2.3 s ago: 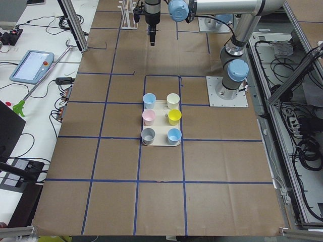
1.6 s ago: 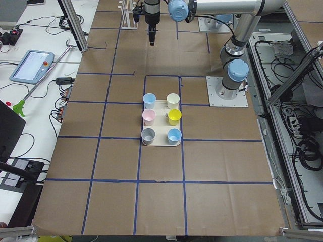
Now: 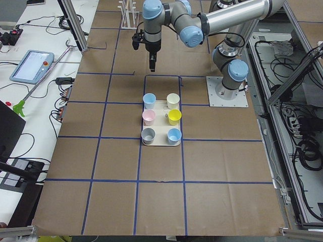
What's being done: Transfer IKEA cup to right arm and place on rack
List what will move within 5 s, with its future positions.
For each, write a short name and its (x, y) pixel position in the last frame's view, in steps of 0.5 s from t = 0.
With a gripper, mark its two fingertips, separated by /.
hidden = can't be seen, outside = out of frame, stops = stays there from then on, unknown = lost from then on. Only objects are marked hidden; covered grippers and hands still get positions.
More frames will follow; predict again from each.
light blue cup: (149, 101) (149, 101) (149, 101) (149, 101) (149, 101) (149, 102) (148, 92) (146, 81) (137, 67) (135, 52) (133, 36)
robot's left gripper: (153, 71)/(154, 59) (153, 82)/(154, 71) (153, 94)/(153, 83) (150, 102)/(151, 91) (150, 102)/(151, 92) (150, 98)/(150, 96) (149, 91)/(149, 90) (149, 76)/(149, 75) (137, 61)/(137, 60) (125, 38)/(125, 38) (131, 26)/(132, 26)
robot's right gripper: (158, 2)/outside (157, 3)/outside (156, 4)/outside (154, 6)/outside (149, 11)/(152, 7) (148, 14)/(153, 13) (147, 17)/(154, 18) (148, 18)/(154, 21) stops

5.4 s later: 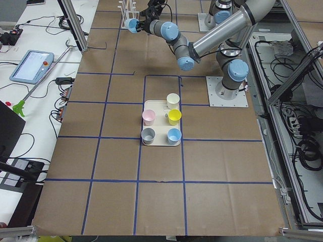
light blue cup: (131, 25) (133, 24) (135, 21) (137, 19) stops
robot's left gripper: (138, 23)/(138, 23) (139, 23)/(139, 23) (141, 19)/(142, 19) (143, 17)/(144, 17) (143, 17)/(144, 17) (143, 17)/(144, 17) (143, 17)/(144, 17) (144, 17)/(144, 17) (144, 17)/(144, 17) (143, 17)/(144, 16) (139, 20)/(146, 15)
robot's right gripper: (148, 15)/(154, 20) (146, 10)/(152, 17) (144, 5)/(149, 14) (143, 7)/(149, 16) (139, 7)/(145, 17) (135, 10)/(142, 20) (133, 13)/(140, 22) (133, 15)/(140, 24) stops

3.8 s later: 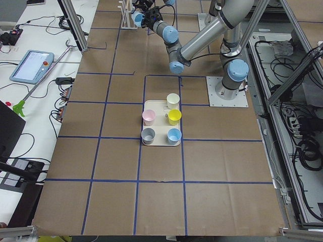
light blue cup: (137, 19) (137, 18) (137, 18) (137, 18) (133, 12) (127, 7) (123, 2) (118, 1) (117, 2) (118, 4) (119, 7)
robot's left gripper: (144, 17)/(144, 17) (144, 17)/(144, 16) (141, 18)/(145, 16) (137, 21)/(148, 14) (129, 31)/(140, 22) (119, 47)/(127, 36) (111, 52)/(116, 41) (125, 52)/(126, 41) (145, 48)/(144, 37) (152, 50)/(152, 40) (165, 73)/(164, 61)
robot's right gripper: (132, 14)/(140, 24) (133, 16)/(139, 24) (133, 16)/(139, 23) (132, 15)/(138, 23) (129, 13)/(135, 20) (124, 3)/(127, 9) outside outside (115, 1)/outside (115, 4)/outside (116, 5)/outside

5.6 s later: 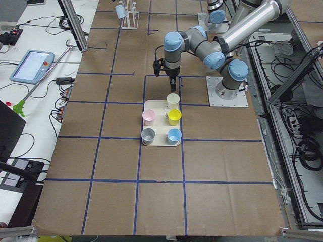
cream cup: (173, 101) (173, 101) (173, 102) (174, 103) (170, 99) (154, 84) (139, 69) (125, 56) (115, 45) (113, 37) (117, 31)
robot's left gripper: (173, 91)/(172, 79) (174, 98)/(174, 87) (174, 102)/(174, 91) (176, 103)/(175, 95) (173, 99)/(173, 99) (162, 87)/(162, 87) (145, 67)/(145, 66) (127, 52)/(127, 51) (116, 38)/(116, 38) (118, 36)/(119, 35) (126, 27)/(126, 27)
robot's right gripper: (113, 0)/outside outside outside/(118, 0) (124, 2)/(127, 10) (128, 6)/(132, 15) (128, 6)/(133, 16) (128, 7)/(133, 17) (128, 7)/(134, 17) (129, 7)/(134, 16) (130, 8)/(135, 18) (130, 10)/(136, 19)

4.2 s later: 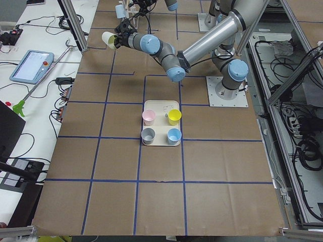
cream cup: (110, 40) (115, 34) (120, 28) (124, 24) stops
robot's left gripper: (116, 37)/(116, 37) (122, 31)/(122, 31) (127, 24)/(128, 24) (128, 23)/(129, 22) (129, 23)/(129, 23) (129, 23)/(130, 23) (129, 23)/(130, 23) (129, 23)/(130, 22) (129, 23)/(130, 22) (129, 22)/(129, 22) (125, 24)/(132, 20)
robot's right gripper: (129, 7)/(135, 17) (130, 9)/(135, 18) (131, 11)/(136, 21) (131, 14)/(138, 24) (126, 12)/(133, 23) (122, 15)/(129, 25) (120, 18)/(127, 28) (118, 18)/(125, 28) (118, 19)/(124, 29) stops

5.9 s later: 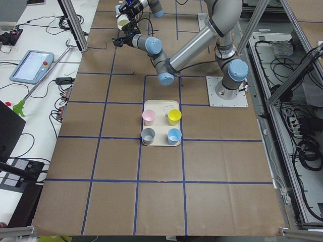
cream cup: (123, 22) (119, 12) (115, 2) hidden hidden hidden hidden hidden hidden hidden hidden
robot's left gripper: (113, 40)/(124, 33) (101, 54)/(108, 44) (101, 58)/(106, 48) (127, 51)/(128, 41) (143, 42)/(142, 31) (143, 44)/(142, 34) stops
robot's right gripper: (117, 19)/(121, 26) (111, 6)/(114, 11) outside outside outside outside outside outside outside outside outside

